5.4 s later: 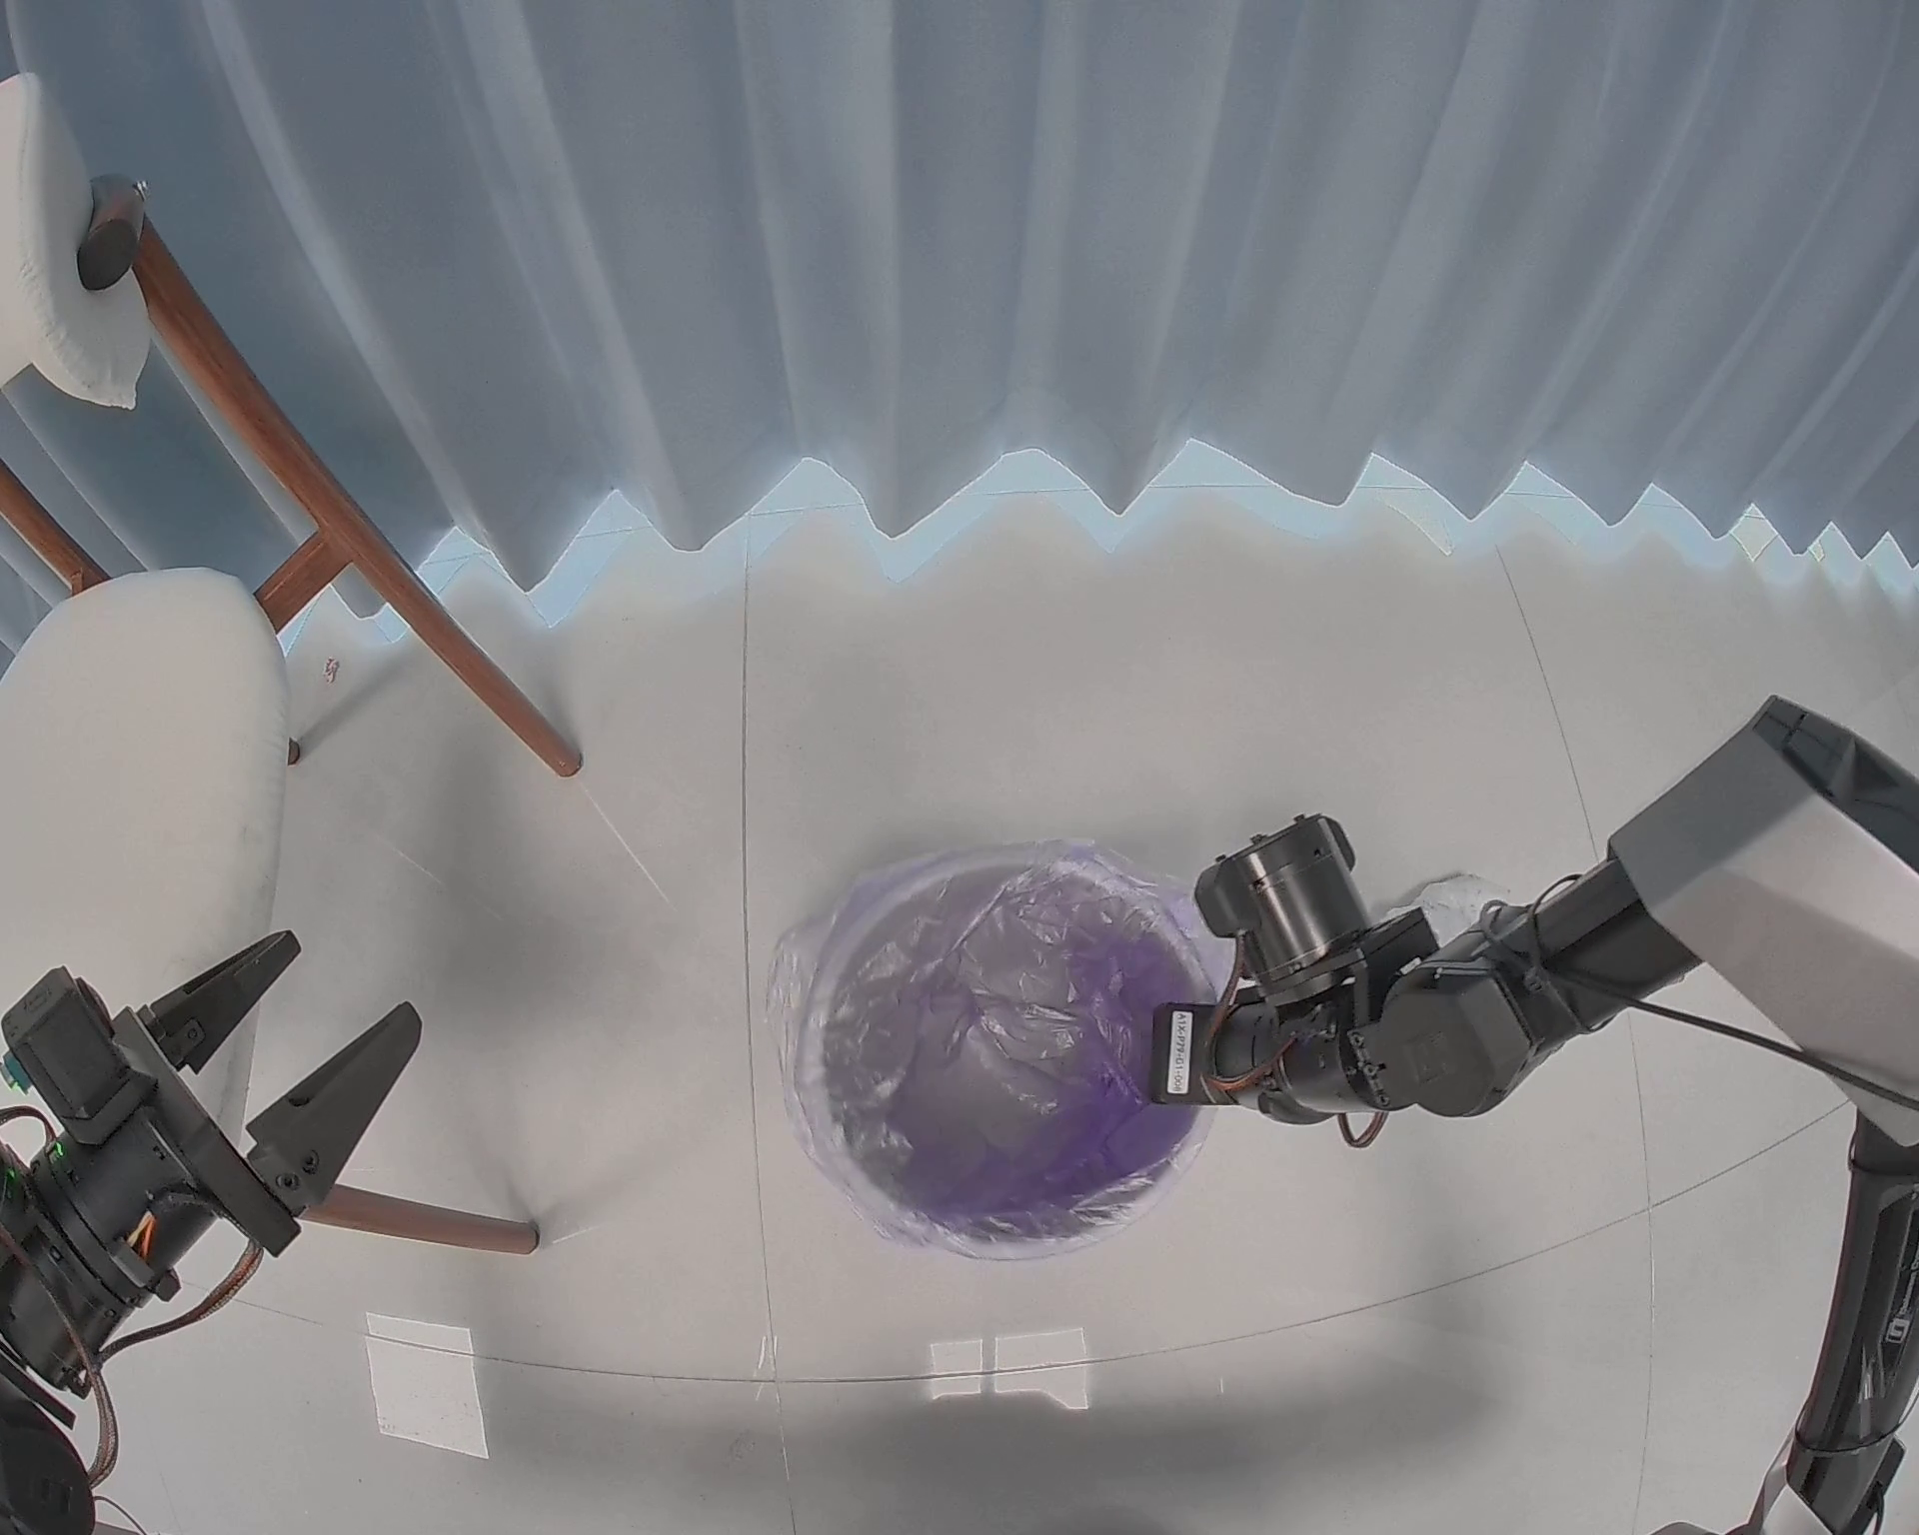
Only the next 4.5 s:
purple plastic bag: (996, 1046) (1040, 1114) (1085, 1181) stops
round white trash bin: (1004, 1046) (1054, 1126) (1103, 1205) stops
robot's left gripper: (289, 941)/(403, 1017) (286, 938)/(399, 1015) (281, 937)/(394, 1014) (278, 946)/(398, 1031) (318, 958)/(438, 1060) (521, 1098)/(647, 1213) (699, 1208)/(792, 1339) (786, 1188)/(866, 1296) (844, 1198)/(916, 1296) (865, 1258)/(868, 1263)
robot's right gripper: (1181, 1064)/(1200, 1064) (1183, 1087)/(1198, 1076) (1190, 1067)/(1201, 1052) (1143, 1091)/(1227, 990) (1240, 981)/(1361, 938) (1479, 1073)/(1590, 1091) (1596, 1116)/(1690, 1140) (1610, 1122)/(1702, 1146) stops

